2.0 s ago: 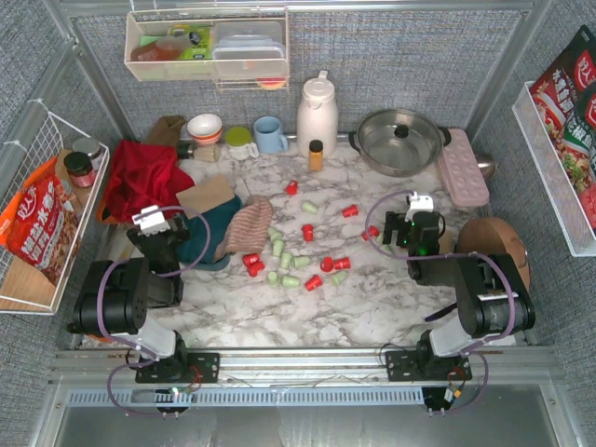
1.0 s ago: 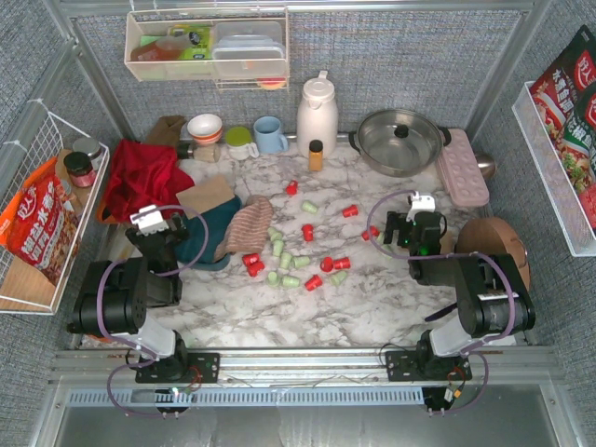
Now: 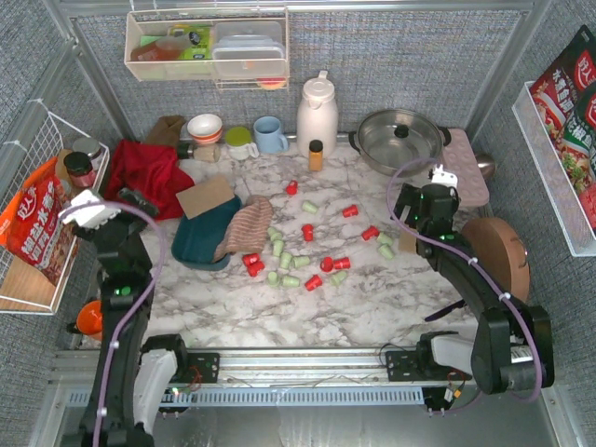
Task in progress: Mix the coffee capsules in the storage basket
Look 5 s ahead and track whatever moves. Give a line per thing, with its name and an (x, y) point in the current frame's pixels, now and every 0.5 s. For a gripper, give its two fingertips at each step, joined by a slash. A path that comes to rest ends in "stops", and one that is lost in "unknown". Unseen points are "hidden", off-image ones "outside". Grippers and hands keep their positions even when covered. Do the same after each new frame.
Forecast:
brown cardboard sheet: (205, 197) (205, 197) (205, 197) (205, 197) (206, 195) (215, 186) (230, 172) (245, 157) (282, 204) (299, 235) (303, 239)
robot's left gripper: (106, 212)/(135, 189) (133, 227)/(159, 205) (174, 236)/(195, 213) (195, 220)/(209, 195) (197, 217)/(207, 192) (201, 202)/(204, 195) (199, 181)/(199, 181) (236, 160)/(236, 160) (270, 204)/(270, 204) (287, 236)/(287, 236) (294, 240)/(294, 240)
robot's right gripper: (400, 205)/(431, 213) (390, 208)/(421, 215) (388, 210)/(417, 218) (384, 211)/(413, 217) (380, 212)/(409, 217) (378, 213)/(407, 218) (377, 212)/(406, 217) (355, 218)/(384, 211) (335, 218)/(354, 197) (315, 249)/(318, 225) (309, 256)/(311, 238)

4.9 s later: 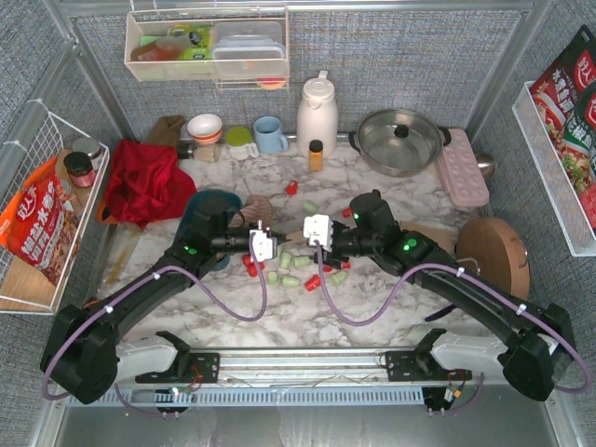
brown cardboard sheet: (303, 238) (305, 244) (311, 250) (345, 278) (368, 289) hidden (365, 287) (365, 284) hidden (412, 233) (410, 224)
green coffee capsule: (339, 277) (339, 277) (339, 277) hidden hidden hidden hidden hidden (351, 285) stops
robot's left gripper: (292, 239)/(292, 239) (298, 245)/(298, 245) (301, 238)/(301, 248) (289, 208)/(301, 244) (299, 215)/(306, 250) (295, 210)/(304, 246) (292, 212)/(299, 248) (291, 211)/(299, 247) (291, 210)/(299, 247) (272, 176)/(297, 201) (231, 182)/(264, 183)
robot's right gripper: (309, 257)/(311, 237) (314, 245)/(314, 244) (322, 243)/(322, 243) (341, 227)/(341, 227) (338, 254)/(367, 236) (334, 287)/(365, 274) (334, 289)/(357, 278) (347, 284)/(352, 282) (371, 258)/(371, 258) (431, 209)/(431, 209) (405, 190)/(438, 193)

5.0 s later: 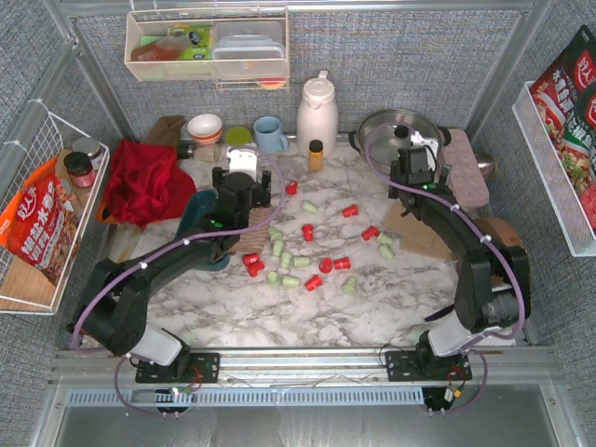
pink striped cloth: (247, 228) (247, 228) (247, 228) (244, 223) (258, 209) (287, 213) (285, 236) (294, 234) (348, 201) (400, 180) (414, 180)
robot's left gripper: (230, 182)/(263, 183) (231, 189)/(254, 193) (241, 213)/(248, 215) (240, 205)/(240, 205) (257, 186)/(257, 186) (288, 210)/(288, 210) (295, 231)/(295, 231) (293, 224)/(294, 227) (242, 175)/(273, 200) (211, 169)/(249, 183) (210, 169)/(248, 183)
robot's right gripper: (405, 189)/(438, 192) (418, 193)/(455, 200) (409, 201)/(444, 208) (409, 198)/(444, 205) (383, 201)/(416, 199) (321, 227)/(339, 198) (291, 253)/(299, 220) (289, 236)/(289, 236) (342, 209)/(342, 209) (401, 182)/(401, 182) (412, 172)/(432, 182)

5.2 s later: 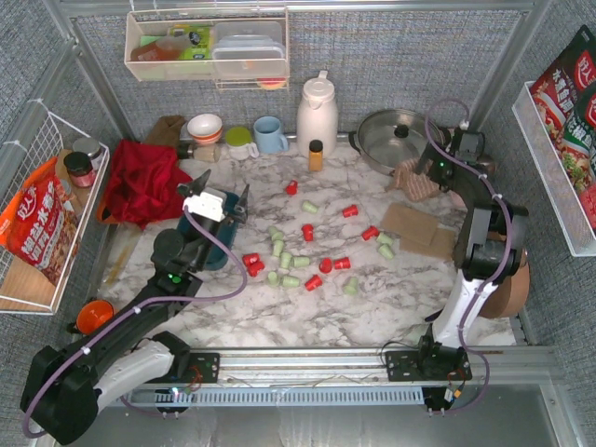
pink striped cloth: (416, 181) (423, 194) stops
teal storage basket: (208, 229) (208, 229) (208, 229) (208, 229) (208, 229) (208, 229) (206, 228) (210, 219) (216, 204) (220, 194) (219, 195)
robot's left gripper: (211, 170)/(249, 183) (211, 170)/(249, 183) (208, 169)/(246, 182) (211, 170)/(248, 177) (206, 217)/(238, 212) (216, 244)/(237, 241) (225, 248)/(235, 248) (230, 240)/(231, 240) (244, 208)/(245, 208) (240, 206)/(248, 206) (230, 184)/(260, 183)
robot's right gripper: (417, 169)/(443, 180) (426, 160)/(459, 162) (415, 162)/(453, 163) (421, 188)/(454, 201) (408, 216)/(437, 227) (396, 216)/(425, 223) (395, 217)/(425, 223) (394, 217)/(423, 223) (393, 218)/(422, 224) (388, 220)/(417, 226) (383, 224)/(411, 230)

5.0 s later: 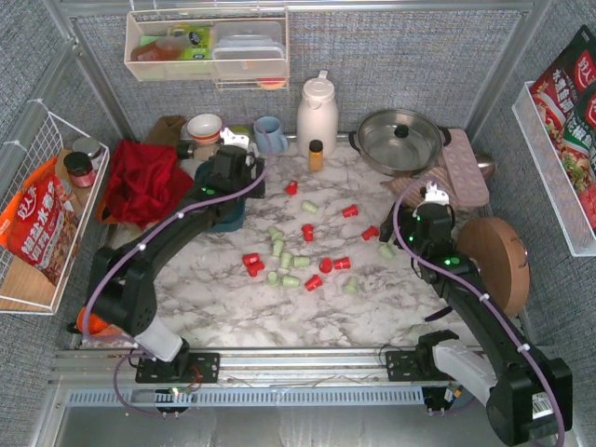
green coffee capsule: (386, 251) (386, 251) (386, 251) hidden hidden hidden hidden (329, 244) (316, 234) (311, 228) (308, 227)
robot's left gripper: (230, 183)/(261, 183) (223, 191)/(254, 200) (219, 179)/(251, 183) (217, 178)/(249, 182) (216, 178)/(249, 182) (218, 179)/(250, 183) (219, 179)/(251, 183) (260, 183)/(283, 196) (296, 211)/(308, 224) (302, 218)/(312, 229) (306, 221)/(313, 228)
robot's right gripper: (383, 225)/(410, 231) (384, 240)/(406, 244) (382, 241)/(407, 248) (385, 239)/(407, 255) (378, 243)/(397, 258) (383, 248)/(395, 257) (368, 232)/(381, 235) (323, 250)/(330, 236) (310, 237)/(316, 222) (301, 237)/(306, 222) (300, 233)/(305, 219)

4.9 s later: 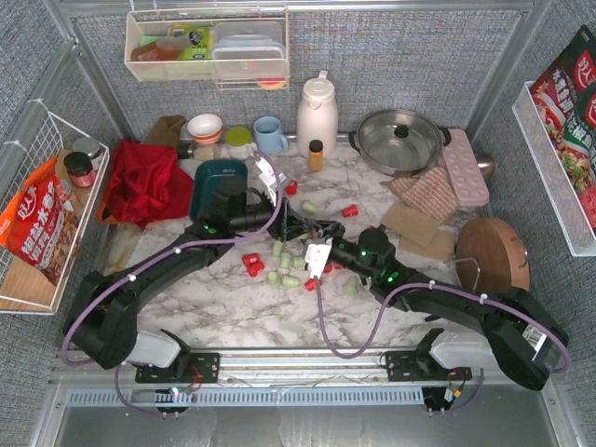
green coffee capsule: (308, 227) (301, 220) (294, 213) hidden hidden (228, 199) stops
robot's left gripper: (305, 220)/(313, 228) (308, 222)/(312, 225) (285, 202)/(291, 206) (237, 177)/(245, 178) (221, 189)/(233, 188) (213, 187)/(239, 180) (211, 178)/(237, 172) (209, 176)/(236, 169) (208, 174)/(234, 167) (209, 175)/(235, 168) (217, 178)/(241, 173)
robot's right gripper: (300, 235)/(305, 220) (301, 237)/(310, 216) (316, 244)/(334, 214) (351, 226)/(384, 209) (353, 241)/(386, 237) (347, 263)/(378, 259) (340, 278)/(364, 282) (347, 276)/(358, 280) (345, 278)/(358, 282) (350, 282)/(355, 284) (339, 260)/(348, 261)

